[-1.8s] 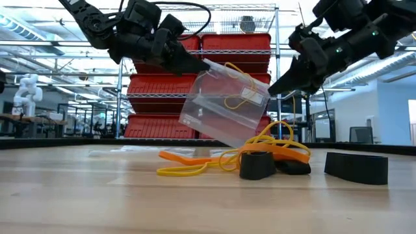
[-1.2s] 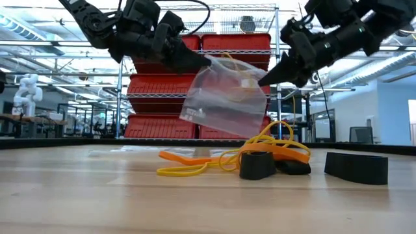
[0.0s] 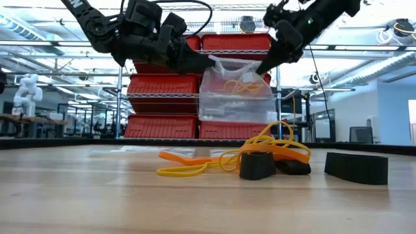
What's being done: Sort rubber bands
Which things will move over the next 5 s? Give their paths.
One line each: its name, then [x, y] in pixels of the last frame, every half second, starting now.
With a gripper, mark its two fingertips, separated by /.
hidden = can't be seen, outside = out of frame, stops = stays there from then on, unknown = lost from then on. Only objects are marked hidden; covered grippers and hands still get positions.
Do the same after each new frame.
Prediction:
clear zip bag: [237, 90] [228, 102] [223, 107] [224, 106] [224, 106] [226, 105] [228, 103] [229, 102] [229, 101] [229, 101] [233, 97]
yellow rubber band: [242, 86] [236, 105] [230, 114] [231, 112] [231, 112] [233, 110] [235, 107] [237, 105] [237, 105] [237, 105] [241, 100]
yellow rubber band: [266, 144] [266, 144] [266, 144] [266, 144] [266, 144] [265, 93] [257, 60] [242, 36] [241, 41] [242, 37] [241, 33]
robot's left gripper: [215, 65]/[215, 65] [210, 70]/[210, 70] [204, 76]/[204, 76] [204, 75]/[204, 75] [204, 75]/[204, 75] [206, 72]/[206, 72] [207, 68]/[207, 68] [207, 67]/[207, 67] [207, 67]/[207, 67] [207, 67]/[207, 67] [209, 62]/[209, 62]
robot's right gripper: [256, 71]/[258, 71] [274, 33]/[271, 47] [274, 69]/[269, 88] [291, 120]/[284, 133] [278, 124]/[278, 125] [254, 41]/[254, 41] [254, 8]/[254, 8] outside [240, 9]/[240, 9] [243, 1]/[243, 1] [242, 3]/[242, 3]

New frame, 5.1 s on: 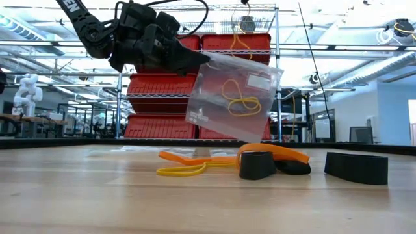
clear zip bag: [233, 96] [235, 95] [235, 94] [236, 92] [236, 90] [236, 89] [236, 88] [234, 90] [231, 91] [231, 89] [233, 84]
yellow rubber band: [241, 33] [242, 31] [246, 38] [245, 54] [245, 70] [246, 77] [248, 80] [245, 83] [242, 84] stops
robot's left gripper: [210, 60]/[210, 60] [211, 60]/[211, 60] [212, 58]/[212, 58] [213, 55]/[213, 55] [213, 54]/[213, 54] [213, 51]/[213, 51] [213, 51]/[213, 51] [213, 53]/[213, 53] [209, 55]/[209, 55] [208, 56]/[208, 56] [209, 49]/[209, 49]
robot's right gripper: [242, 3]/[242, 3] [241, 2]/[241, 2] [247, 3]/[247, 3] [236, 29]/[236, 29] [234, 52]/[234, 52] [233, 56]/[233, 56] [235, 46]/[235, 49] [260, 23]/[259, 28] [287, 59]/[287, 59] [274, 77]/[278, 81] [261, 71]/[261, 72]

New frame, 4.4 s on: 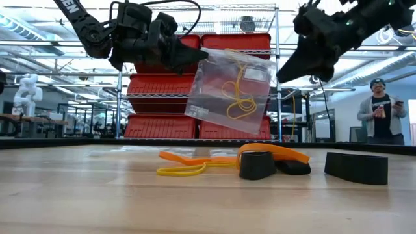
clear zip bag: [231, 90] [233, 85] [234, 81] [234, 77] [222, 79] [210, 81] [203, 83] [204, 86] [205, 90] stops
yellow rubber band: [239, 98] [242, 100] [246, 101] [249, 102] hidden hidden hidden hidden hidden [210, 113] [211, 112]
yellow rubber band: [240, 84] [240, 87] [240, 89] [240, 91] hidden hidden hidden hidden hidden [209, 110] [209, 109]
yellow rubber band: [196, 168] [196, 168] [196, 168] [196, 168] [196, 168] [196, 168] [197, 149] [198, 100] [199, 52] [205, 26] [211, 29]
robot's left gripper: [208, 56]/[208, 56] [209, 51]/[209, 51] [212, 41]/[212, 41] [207, 57]/[207, 57] [188, 53]/[188, 53] [185, 51]/[185, 51] [184, 56]/[184, 56] [184, 57]/[184, 57] [184, 58]/[184, 58] [185, 57]/[185, 57] [185, 54]/[185, 54]
robot's right gripper: [276, 76]/[278, 80] [262, 67]/[263, 70] [255, 58]/[255, 58] [263, 49]/[264, 54] [264, 35]/[259, 52] [238, 93]/[225, 100] [202, 171]/[188, 162] [198, 199]/[197, 198] [178, 54]/[178, 55] [199, 1]/[199, 1] [198, 9]/[198, 9]

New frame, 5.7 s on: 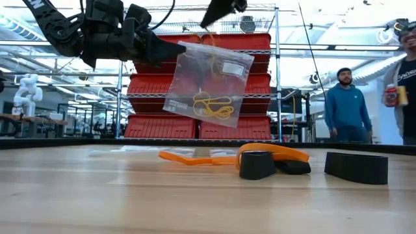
clear zip bag: [209, 84] [205, 84] [206, 85] [202, 94] [190, 112] [172, 113] [176, 149] [176, 149] [178, 148] [184, 143] [199, 115]
yellow rubber band: [214, 108] [205, 109] [209, 109] [206, 116] [193, 131] [170, 128] [174, 151] [174, 151] [175, 150] [179, 147] [185, 127]
yellow rubber band: [212, 105] [205, 107] [208, 106] [205, 114] [192, 129] [170, 126] [174, 151] [174, 151] [175, 150] [179, 147] [186, 126]
yellow rubber band: [208, 51] [207, 67] [211, 74] [210, 90] [198, 118] [177, 119] [178, 150] [178, 150] [179, 149] [183, 145] [190, 122]
robot's left gripper: [186, 51]/[186, 51] [186, 49]/[186, 49] [186, 50]/[186, 50] [186, 59]/[186, 59] [181, 84]/[181, 84] [176, 85]/[176, 85] [187, 110]/[188, 111] [189, 87]/[190, 84] [178, 76]/[178, 73] [174, 76]/[173, 73] [175, 74]/[174, 71]
robot's right gripper: [203, 27]/[203, 27] [207, 59]/[207, 59] [212, 49]/[214, 51] [228, 51]/[229, 53] [244, 82]/[245, 84] [248, 91]/[249, 93] [249, 98]/[252, 100] [209, 119]/[221, 127] [194, 144]/[207, 148] [201, 144]/[202, 144] [215, 86]/[215, 86]

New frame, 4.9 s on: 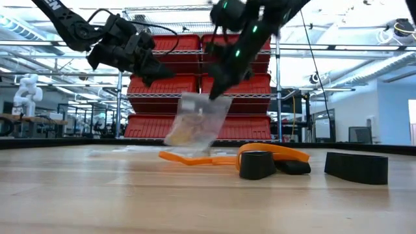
clear zip bag: [198, 122] [205, 90] [205, 90] [205, 90] [207, 87] [209, 85] [209, 86] [207, 90] [200, 92] [197, 95] [202, 121]
yellow rubber band: [184, 134] [190, 101] [191, 103] [192, 104] [194, 102] [196, 101] [196, 102] [193, 104] [184, 103] [182, 107] [192, 129]
yellow rubber band: [185, 133] [191, 100] [192, 101] [193, 102] [195, 101] [198, 100] [197, 101] [195, 104] [185, 103] [184, 107] [193, 129]
yellow rubber band: [188, 128] [195, 96] [195, 97] [195, 99] [196, 97] [198, 95] [197, 96] [195, 99] [187, 99] [185, 103] [195, 127]
robot's left gripper: [174, 76]/[173, 73] [181, 67]/[180, 62] [182, 68]/[180, 63] [185, 61]/[184, 59] [184, 59]/[184, 59] [186, 55]/[186, 55] [187, 55]/[187, 55] [187, 56]/[187, 56] [186, 57]/[186, 57] [186, 60]/[186, 60] [180, 102]/[180, 102]
robot's right gripper: [212, 98]/[212, 97] [219, 63]/[219, 63] [219, 63]/[219, 63] [218, 61]/[218, 61] [205, 34]/[207, 36] [189, 39]/[190, 41] [186, 48]/[188, 49] [189, 54]/[189, 54] [218, 72]/[218, 72] [238, 87]/[238, 87] [241, 89]/[242, 89]

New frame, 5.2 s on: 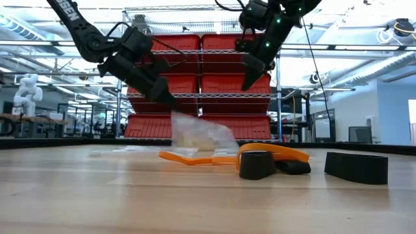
clear zip bag: [203, 134] [202, 151] stops
yellow rubber band: [196, 140] [203, 150] stops
yellow rubber band: [198, 140] [204, 150] stops
yellow rubber band: [199, 138] [204, 150] stops
clear zip bag: [252, 153] [252, 153] [252, 153] [251, 144] [247, 102] [251, 101] [269, 138] [276, 153] [275, 152] [274, 150] [273, 148]
robot's left gripper: [178, 107]/[180, 107] [181, 91]/[184, 90] [186, 92]/[185, 92] [183, 97]/[181, 97] [196, 66]/[188, 61] [206, 50]/[201, 51] [209, 52]/[204, 56] [209, 58]/[205, 62] [208, 57]/[204, 57] [205, 65]/[201, 65] [201, 70]/[197, 68]
robot's right gripper: [242, 90]/[245, 89] [254, 108]/[253, 110] [259, 148]/[257, 143] [251, 147]/[251, 147] [245, 57]/[245, 57] [243, 55]/[243, 55] [238, 49]/[238, 49] [256, 80]/[256, 81] [267, 146]/[262, 141] [269, 155]/[267, 150] [265, 126]/[265, 126]

